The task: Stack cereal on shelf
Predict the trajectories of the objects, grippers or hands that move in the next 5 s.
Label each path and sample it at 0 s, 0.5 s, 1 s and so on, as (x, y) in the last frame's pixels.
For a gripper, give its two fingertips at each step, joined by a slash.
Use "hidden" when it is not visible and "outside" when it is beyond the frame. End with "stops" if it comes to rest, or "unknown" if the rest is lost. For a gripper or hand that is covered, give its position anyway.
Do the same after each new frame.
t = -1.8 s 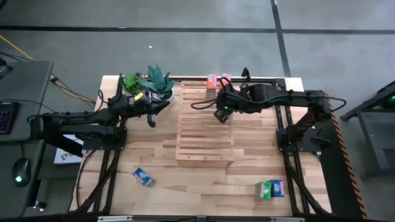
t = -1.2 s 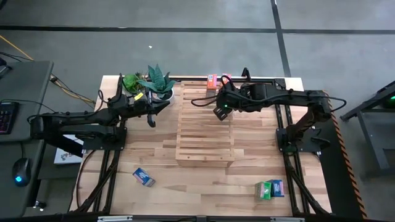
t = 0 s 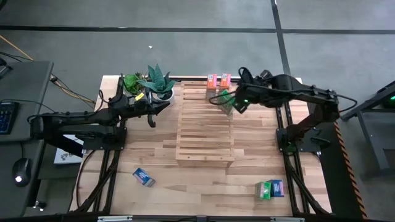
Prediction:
robot's right gripper: (240, 92)/(247, 85) (250, 102)/(250, 101) (236, 101)/(236, 101) (233, 106)/(233, 106) (230, 109)/(230, 109) (229, 108)/(229, 108) (231, 100)/(231, 100) (230, 98)/(230, 98) (230, 104)/(230, 104) (227, 106)/(227, 106) (232, 107)/(232, 107)

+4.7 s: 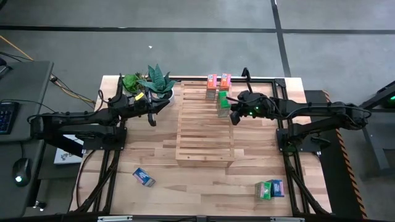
robot's left gripper: (170, 101)/(170, 101) (170, 101)/(170, 101) (171, 104)/(171, 104) (171, 104)/(171, 104) (169, 119)/(169, 119) (172, 117)/(170, 123) (178, 118)/(174, 129) (166, 152)/(161, 165) (155, 176)/(150, 190) (149, 175)/(144, 187) (146, 172)/(140, 184)
robot's right gripper: (227, 106)/(227, 106) (237, 99)/(237, 99) (242, 102)/(242, 102) (249, 114)/(249, 114) (248, 108)/(248, 108) (246, 109)/(250, 103) (244, 112)/(249, 104) (243, 114)/(248, 106) (242, 115)/(247, 108) stops

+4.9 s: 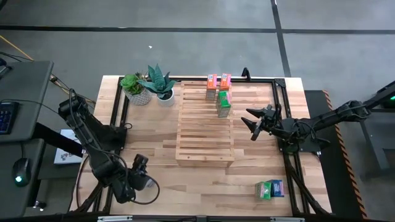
blue cereal box: (144, 178) (144, 178) (145, 177) (150, 175) (178, 127) (198, 114) (213, 125) (221, 132) (222, 134) stops
robot's left gripper: (146, 173)/(140, 185) (146, 169)/(140, 180) (148, 172)/(143, 180) (148, 171)/(144, 180) (176, 118)/(177, 129) (190, 106)/(193, 113) (213, 128)/(214, 136) (223, 123)/(222, 132) (226, 126)/(226, 135) (227, 127)/(225, 138) (226, 123)/(224, 135)

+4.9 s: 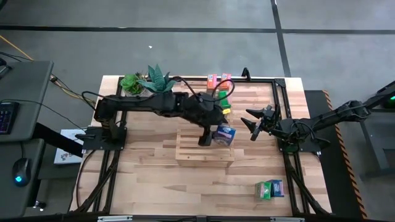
robot's left gripper: (227, 123)/(225, 136) (207, 114)/(206, 125) (194, 128)/(194, 128) (194, 130)/(194, 130) stops
robot's right gripper: (241, 118)/(246, 110) (241, 118)/(245, 111) (241, 118)/(242, 117) (234, 140)/(234, 139) (235, 140)/(235, 140) (233, 131)/(233, 131) (234, 123)/(234, 123) (236, 147)/(236, 147) (230, 139)/(230, 139) (230, 129)/(230, 129) (233, 123)/(233, 123)

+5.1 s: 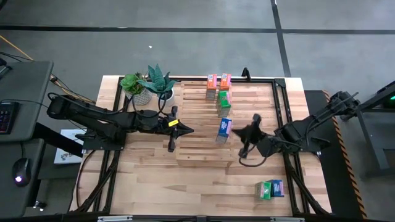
robot's right gripper: (231, 130)/(231, 130) (223, 154)/(223, 154) (222, 140)/(222, 140) (226, 138)/(226, 138) (233, 157)/(233, 157) (265, 177)/(265, 177) (276, 176)/(276, 176) (269, 174)/(278, 172) (263, 198)/(275, 197) (260, 191)/(274, 190) (259, 190)/(272, 189)

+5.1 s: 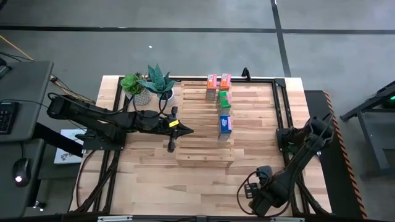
green cereal box: hidden hidden (256, 191) (231, 189) (209, 142) (206, 103) (207, 104) (209, 104) (210, 106) stops
robot's left gripper: (193, 132)/(193, 132) (193, 132)/(193, 132) (193, 132)/(193, 132) (179, 129)/(179, 129) (175, 133)/(175, 133) (177, 129)/(177, 129) stops
robot's right gripper: (258, 190)/(272, 189) (258, 189)/(271, 188) (260, 190)/(269, 188) (239, 196)/(244, 191) (204, 144)/(208, 137) (207, 104)/(213, 101) (205, 106)/(211, 103) (208, 107)/(214, 104) (208, 111)/(214, 108) (208, 110)/(214, 107) (207, 110)/(216, 104)

